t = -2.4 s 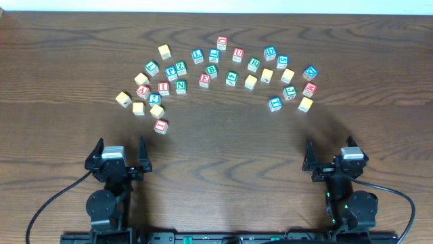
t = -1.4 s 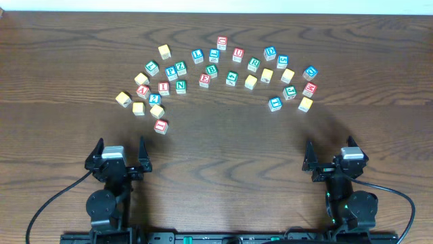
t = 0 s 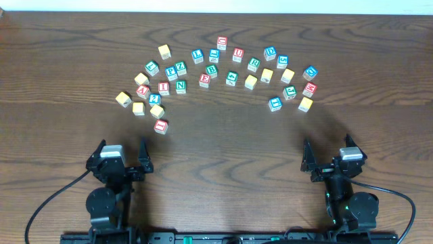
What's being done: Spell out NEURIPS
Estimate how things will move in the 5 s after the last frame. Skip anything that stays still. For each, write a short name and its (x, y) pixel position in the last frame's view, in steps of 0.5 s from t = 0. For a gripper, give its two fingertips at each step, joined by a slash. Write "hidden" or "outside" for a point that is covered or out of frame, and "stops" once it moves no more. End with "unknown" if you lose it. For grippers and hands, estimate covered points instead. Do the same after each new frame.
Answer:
robot's left gripper: (107, 140)/(143, 140) (106, 126)/(142, 126) (104, 98)/(141, 97) (108, 78)/(144, 74) (116, 73)/(151, 71) (116, 71)/(150, 69) (116, 72)/(151, 69) (116, 72)/(151, 70) (116, 71)/(151, 68) (136, 64)/(170, 60) (147, 66)/(180, 62)
robot's right gripper: (307, 139)/(344, 135) (309, 130)/(348, 125) (301, 102)/(338, 95) (295, 73)/(329, 69) (289, 70)/(322, 68) (289, 71)/(322, 69) (289, 73)/(322, 71) (289, 76)/(322, 74) (289, 73)/(322, 71) (293, 73)/(327, 70) (299, 71)/(334, 72)

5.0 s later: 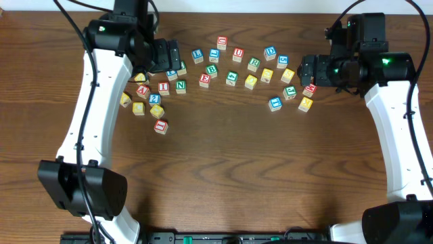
green N letter block: (181, 87) (181, 87) (181, 87) (181, 87) (181, 87) (181, 87) (181, 87) (181, 87) (179, 87) (175, 87) (186, 104)
robot's left gripper: (147, 66)/(180, 62) (158, 67)/(189, 64) (160, 70)/(190, 66) (162, 68)/(190, 64) (167, 70)/(192, 68) (175, 76)/(191, 74) (178, 84)/(193, 83) (180, 86)/(191, 86) (181, 87)/(189, 87) (174, 83)/(183, 82) (191, 108)/(199, 108)

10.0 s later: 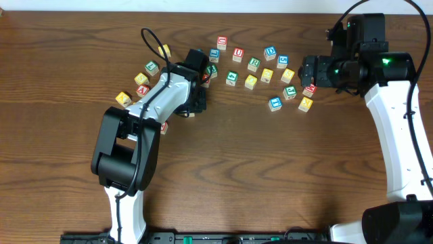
robot's left gripper: (189, 110)/(198, 109) (189, 107)/(199, 108) (186, 110)/(199, 111) (177, 87)/(193, 88) (151, 83)/(168, 81) (143, 85)/(161, 83) stops
robot's right gripper: (300, 72)/(335, 74) (300, 72)/(335, 74) (300, 72)/(335, 74) (300, 72)/(335, 74) (300, 72)/(335, 74) (300, 71)/(335, 73) (300, 69)/(335, 72) (296, 72)/(331, 76) (284, 74)/(318, 77) (267, 48)/(298, 50) (243, 50)/(271, 50)

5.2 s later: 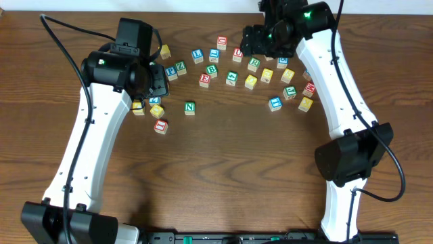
red E letter block: (204, 81) (204, 81) (204, 81) (204, 81) hidden hidden (214, 102) (206, 111) (203, 109) stops
robot's left gripper: (141, 87)/(163, 85) (107, 89)/(129, 84) stops
robot's right gripper: (241, 47)/(268, 49) (201, 63)/(222, 64) (199, 76)/(217, 78) (198, 78)/(212, 79) (203, 78)/(210, 78) (207, 82)/(213, 81) (216, 102)/(222, 102) (202, 111)/(209, 110) (198, 107)/(206, 107) (196, 108)/(208, 108) (195, 109)/(211, 109)

